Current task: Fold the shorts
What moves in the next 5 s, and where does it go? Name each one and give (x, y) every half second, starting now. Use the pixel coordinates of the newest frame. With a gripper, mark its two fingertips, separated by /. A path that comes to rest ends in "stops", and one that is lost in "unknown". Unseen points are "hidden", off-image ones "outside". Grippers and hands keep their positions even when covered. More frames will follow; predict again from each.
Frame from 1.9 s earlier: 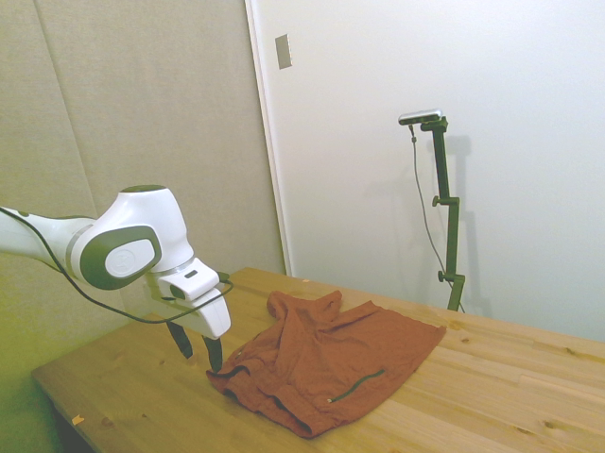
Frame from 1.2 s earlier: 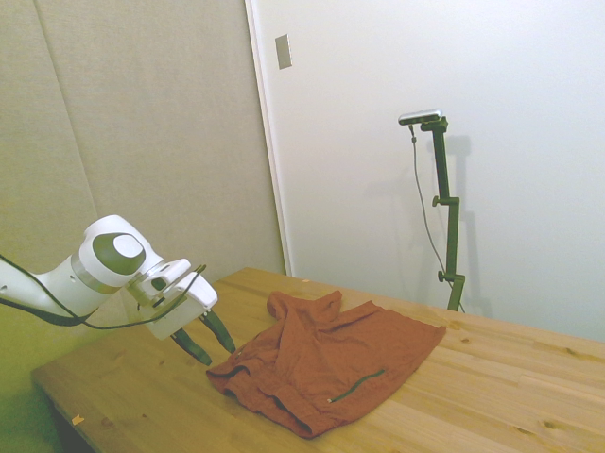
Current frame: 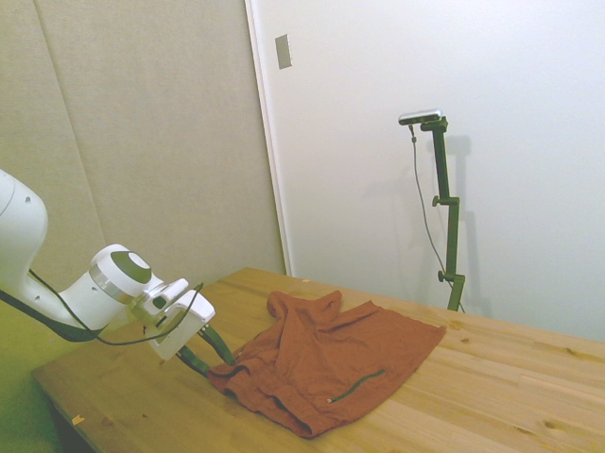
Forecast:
rust-orange shorts: (327, 359) (328, 359) (328, 359) (329, 359) (333, 361) (342, 366) stops
gripper: (232, 361)/(214, 376) (230, 368)/(219, 376) (223, 371)/(221, 372) (224, 351)/(224, 351) (253, 339)/(253, 339) (297, 347)/(297, 347) (331, 420)/(331, 420) (345, 437)/(337, 432) (318, 352)/(296, 355) (260, 337)/(238, 358) (254, 340)/(233, 359)

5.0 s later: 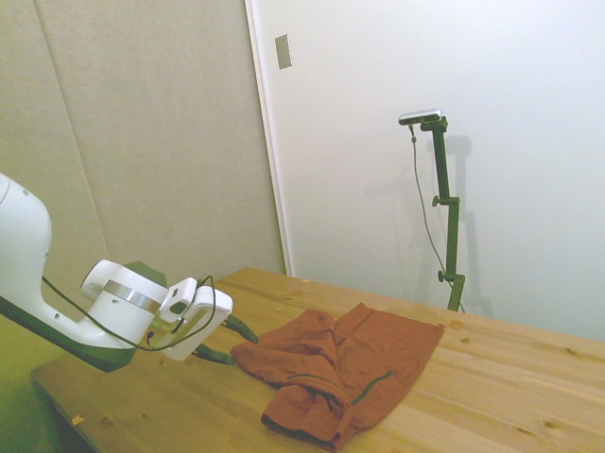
rust-orange shorts: (343, 370) (343, 370) (343, 370) (344, 370) (344, 370) (348, 369) (354, 368) (358, 369) stops
gripper: (254, 340)/(233, 359) (257, 338)/(235, 356) (260, 338)/(239, 354) (261, 344)/(246, 355) (255, 352)/(250, 355) (273, 333)/(273, 333) (328, 312)/(328, 312) (369, 298)/(369, 298) (410, 303)/(410, 303) (447, 312)/(438, 316) (378, 313)/(359, 312)

